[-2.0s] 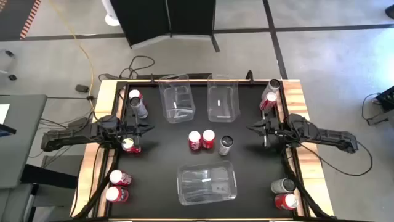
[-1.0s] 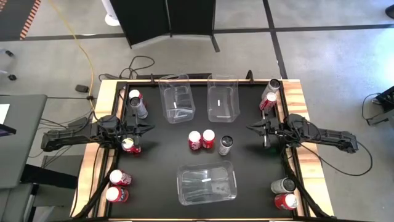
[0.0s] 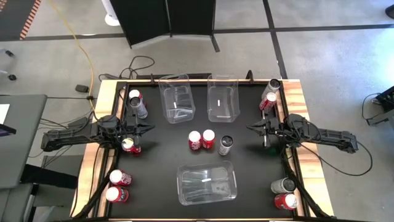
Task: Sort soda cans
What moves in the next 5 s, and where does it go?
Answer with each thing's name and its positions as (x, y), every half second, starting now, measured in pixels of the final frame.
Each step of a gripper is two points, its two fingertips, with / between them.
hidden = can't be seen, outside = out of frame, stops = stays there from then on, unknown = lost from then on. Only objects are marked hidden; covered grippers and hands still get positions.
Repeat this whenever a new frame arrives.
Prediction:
robot's left gripper: (155, 128)/(155, 128) (154, 124)/(154, 124) (154, 120)/(154, 120) (141, 103)/(140, 104) (145, 91)/(146, 95) (129, 84)/(139, 87) (125, 98)/(137, 101) (131, 98)/(142, 102) (129, 97)/(140, 102) (133, 100)/(143, 105) (131, 99)/(144, 105)
robot's right gripper: (246, 127)/(246, 126) (246, 127)/(246, 126) (258, 116)/(258, 114) (269, 106)/(268, 105) (272, 89)/(271, 89) (255, 79)/(256, 78) (250, 74)/(255, 74) (248, 76)/(253, 76) (248, 75)/(253, 75) (243, 79)/(247, 78) (240, 80)/(244, 79)

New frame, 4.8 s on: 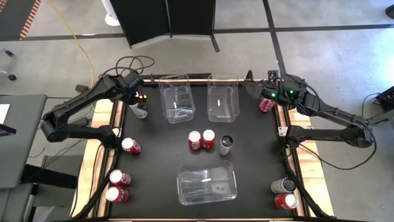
silver soda can: (138, 108) (138, 109) (138, 109) (137, 110) (144, 99) (164, 81) (166, 82) (167, 84) stops
robot's left gripper: (130, 99)/(142, 104) (131, 96)/(143, 102) (130, 101)/(142, 108) (133, 103)/(142, 107) (135, 93)/(143, 97) (158, 74)/(166, 80) (166, 72)/(173, 79) (165, 78)/(172, 85) (165, 78)/(174, 86) (163, 62)/(172, 73) (159, 59)/(169, 70)
robot's right gripper: (240, 81)/(244, 80) (241, 78)/(246, 78) (241, 78)/(246, 77) (241, 78)/(246, 77) (241, 79)/(245, 78) (240, 83)/(244, 81) (238, 94)/(244, 91) (240, 95)/(246, 92) (239, 91)/(246, 87) (252, 75)/(262, 76) (272, 76)/(284, 78)

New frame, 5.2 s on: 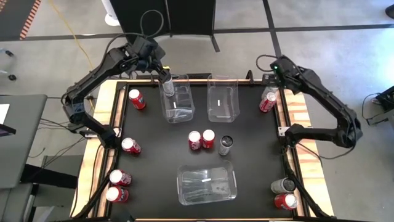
robot's left gripper: (160, 59)/(169, 70) (160, 60)/(170, 71) (162, 58)/(170, 71) (162, 59)/(170, 71) (166, 57)/(173, 70) (164, 62)/(172, 74) (166, 63)/(173, 76) (166, 62)/(173, 75) (170, 62)/(176, 76) (170, 70)/(176, 83) (171, 76)/(176, 88)
robot's right gripper: (271, 80)/(283, 81) (256, 89)/(267, 90) (264, 79)/(276, 79) (264, 81)/(276, 81) (257, 85)/(267, 79) (265, 79)/(277, 80) (250, 79)/(261, 79) (246, 97)/(258, 94) (252, 147)/(264, 143) (281, 182)/(290, 172) (289, 195)/(301, 180)

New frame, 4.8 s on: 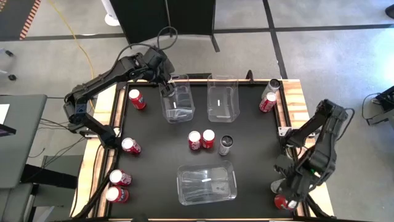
silver soda can: (283, 186) (283, 186) (283, 186) (275, 179) (267, 173) (254, 152) (243, 119) (219, 90) (203, 88) (199, 89) (197, 88)
robot's left gripper: (170, 75)/(176, 87) (172, 76)/(178, 88) (174, 78)/(179, 91) (174, 77)/(180, 90) (175, 76)/(181, 89) (173, 79)/(178, 92) (177, 83)/(180, 96) (196, 82)/(197, 98) (204, 81)/(207, 97) (207, 85)/(208, 99) (206, 86)/(209, 97)
robot's right gripper: (288, 189)/(296, 177) (285, 191)/(299, 178) (282, 192)/(296, 181) (281, 192)/(292, 183) (272, 183)/(281, 177) (257, 156)/(266, 150) (244, 122)/(255, 119) (222, 91)/(231, 91) (204, 88)/(213, 89) (200, 90)/(208, 91) (200, 88)/(209, 87)

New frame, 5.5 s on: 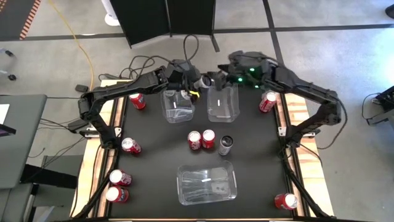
silver soda can: (196, 87) (192, 88) (189, 88) (185, 89) (181, 82) (176, 76) (176, 75) (177, 74) (180, 73) (184, 72) (189, 73)
robot's left gripper: (205, 80)/(208, 90) (197, 77)/(201, 86) (193, 86)/(197, 95) (187, 77)/(189, 87) (179, 68)/(181, 77) (178, 65)/(180, 74) (177, 64)/(179, 74) (176, 61)/(178, 71) (182, 61)/(185, 71) (182, 60)/(185, 70) (175, 63)/(181, 76)
robot's right gripper: (209, 71)/(219, 65) (210, 75)/(219, 67) (204, 83)/(211, 73) (199, 95)/(202, 82) (190, 94)/(191, 80) (182, 93)/(184, 78) (182, 86)/(185, 72) (180, 87)/(183, 74) (179, 83)/(182, 72) (184, 79)/(188, 70) (188, 80)/(192, 71)

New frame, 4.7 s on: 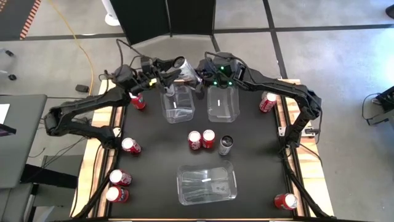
silver soda can: (187, 72) (190, 73) (190, 73) (190, 73) (189, 73) (189, 73) (189, 73) (188, 72) (189, 71) (191, 68) (183, 65)
robot's left gripper: (178, 60)/(181, 71) (175, 61)/(181, 74) (185, 60)/(190, 74) (180, 58)/(184, 70) (181, 59)/(184, 74) (184, 61)/(187, 73) (182, 62)/(185, 71) (183, 63)/(186, 73) (180, 58)/(185, 69) (182, 57)/(185, 65) (174, 56)/(179, 64)
robot's right gripper: (185, 79)/(190, 70) (189, 81)/(192, 72) (188, 82)/(191, 72) (188, 81)/(191, 71) (188, 81)/(191, 71) (188, 82)/(191, 72) (188, 83)/(191, 73) (187, 81)/(190, 72) (188, 79)/(191, 70) (187, 80)/(191, 69) (205, 84)/(210, 72)

